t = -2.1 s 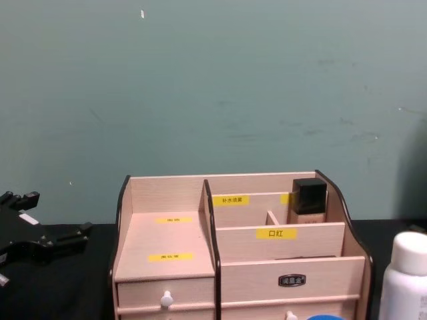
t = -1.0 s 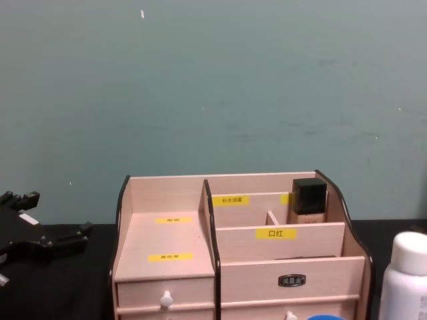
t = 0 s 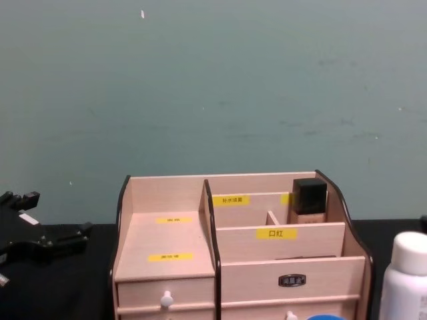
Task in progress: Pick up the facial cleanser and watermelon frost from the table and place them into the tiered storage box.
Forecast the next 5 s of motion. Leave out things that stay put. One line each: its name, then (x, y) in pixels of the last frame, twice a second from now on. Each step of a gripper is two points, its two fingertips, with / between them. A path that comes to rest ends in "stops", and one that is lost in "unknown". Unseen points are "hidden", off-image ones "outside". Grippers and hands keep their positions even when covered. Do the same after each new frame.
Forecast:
robot's right gripper: outside outside outside outside (422, 276)/outside (403, 295)/outside (387, 301)/(422, 270) (372, 303)/(406, 272) (364, 303)/(398, 272) (363, 303)/(395, 273) (369, 296)/(389, 278)

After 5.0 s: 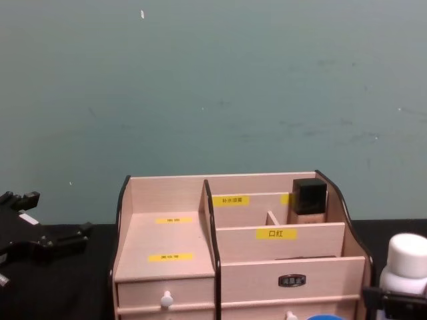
white spray bottle: (402, 305) (409, 301) (390, 230) (371, 159) (296, 152) (262, 154) (250, 157) (247, 163) (246, 171) (245, 181) (244, 189)
robot's right gripper: (369, 296)/(389, 278) (377, 291)/(397, 273) (387, 233)/(407, 214) (336, 144)/(358, 130) (259, 134)/(283, 123) (232, 141)/(256, 130) (225, 140)/(249, 131) (221, 145)/(245, 137) (219, 163)/(242, 154) (218, 174)/(240, 165) (216, 177)/(240, 167)

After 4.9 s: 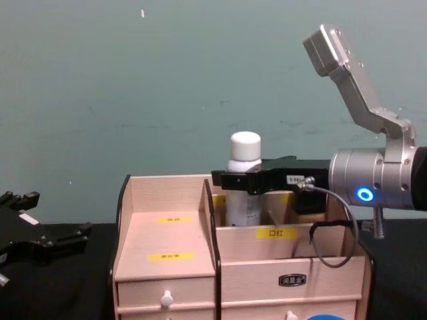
white spray bottle: (244, 188) (245, 194) (246, 200) stops
robot's right gripper: (217, 177)/(240, 168) (212, 178)/(249, 163) (231, 167)/(267, 145) (276, 175)/(314, 150) (316, 268)/(356, 233) outside/(373, 317) outside/(365, 314) outside/(355, 316) outside/(348, 319) outside/(347, 315) outside/(344, 317)

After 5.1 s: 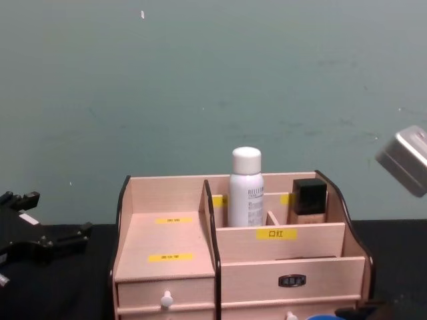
clear jar with blue lid: (326, 318) (326, 318) (312, 306) (280, 283) (210, 248) (176, 229) (172, 223) (170, 220) (171, 223) (170, 227) (169, 230)
robot's right gripper: outside/(343, 318) outside outside/(336, 312) (261, 265)/(292, 237) (190, 239)/(225, 214) (155, 216)/(191, 193) (151, 210)/(185, 189) (152, 210)/(186, 190) (152, 211)/(186, 190) (154, 215)/(188, 195) (148, 216)/(195, 189)

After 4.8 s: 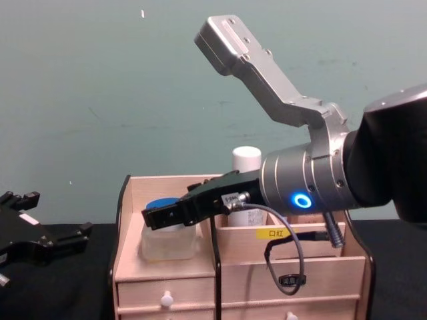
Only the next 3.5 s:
robot's right gripper: (150, 217)/(192, 192) (150, 202)/(197, 176) (214, 132)/(266, 105) (344, 121)/(396, 99) (378, 146)/outside (380, 171)/outside stops

